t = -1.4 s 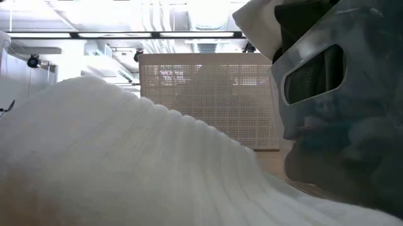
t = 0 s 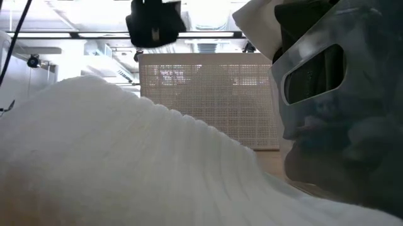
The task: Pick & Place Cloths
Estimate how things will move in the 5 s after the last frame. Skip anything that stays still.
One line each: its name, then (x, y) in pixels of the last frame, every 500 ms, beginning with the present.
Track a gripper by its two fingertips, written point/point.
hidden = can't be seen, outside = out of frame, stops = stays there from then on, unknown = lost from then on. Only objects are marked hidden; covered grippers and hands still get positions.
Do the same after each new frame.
white ribbed sock: (142, 164) (157, 168) (173, 171) (189, 175) hidden hidden hidden hidden hidden hidden hidden
robot's left gripper: outside (147, 96)/(144, 41) (149, 160)/(151, 142) (152, 165)/(152, 165) (148, 62)/(148, 62) outside outside outside outside outside (143, 54)/(157, 39)

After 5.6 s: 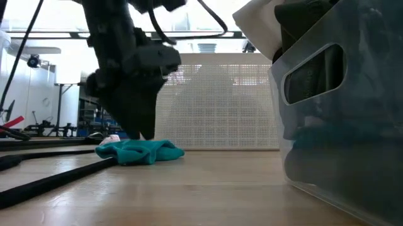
teal cloth: (139, 152) (149, 150) (133, 68) hidden hidden hidden hidden hidden hidden hidden hidden
robot's left gripper: (139, 125)/(154, 120) (147, 140)/(156, 138) (146, 99)/(147, 99) outside outside outside outside outside (113, 18)/(128, 7) (102, 58)/(116, 55) (107, 94)/(120, 92)

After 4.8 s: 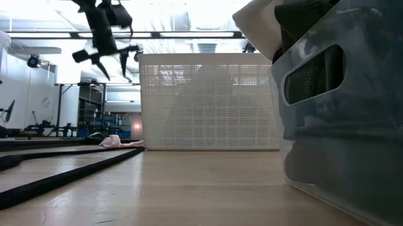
robot's left gripper: (109, 80)/(122, 77) (107, 108)/(120, 106) (102, 118)/(116, 117) (107, 100)/(121, 98) (103, 103)/(117, 105) (112, 124)/(128, 123) (113, 127)/(127, 123) (111, 136)/(123, 130) (122, 133)/(130, 126) (107, 139)/(119, 133) (104, 146)/(115, 139)

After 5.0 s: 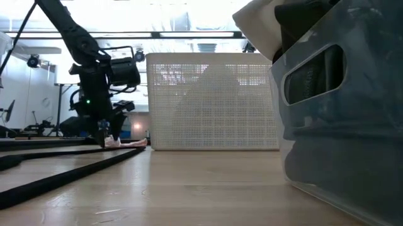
pink cloth: (122, 143) (123, 143) (124, 143) (125, 141) (124, 118) (120, 77) (115, 36) hidden hidden hidden hidden
robot's left gripper: (104, 146)/(115, 139) (103, 149)/(115, 141) (112, 146)/(113, 146) (123, 135)/(123, 135) (131, 91)/(131, 91) (129, 11)/(129, 11) outside outside outside outside outside

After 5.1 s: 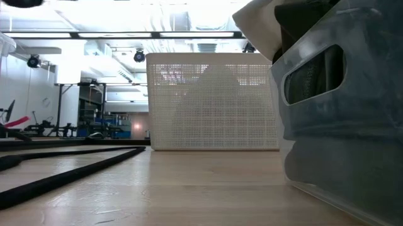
robot's left gripper: outside outside outside (108, 15)/(108, 13) (100, 26)/(100, 24) (96, 33)/(96, 31) (98, 49)/(98, 48) (100, 60)/(100, 59) stops
robot's right gripper: outside outside outside outside (292, 21)/(292, 21) (301, 38)/(301, 38) (304, 41)/(304, 41) stops

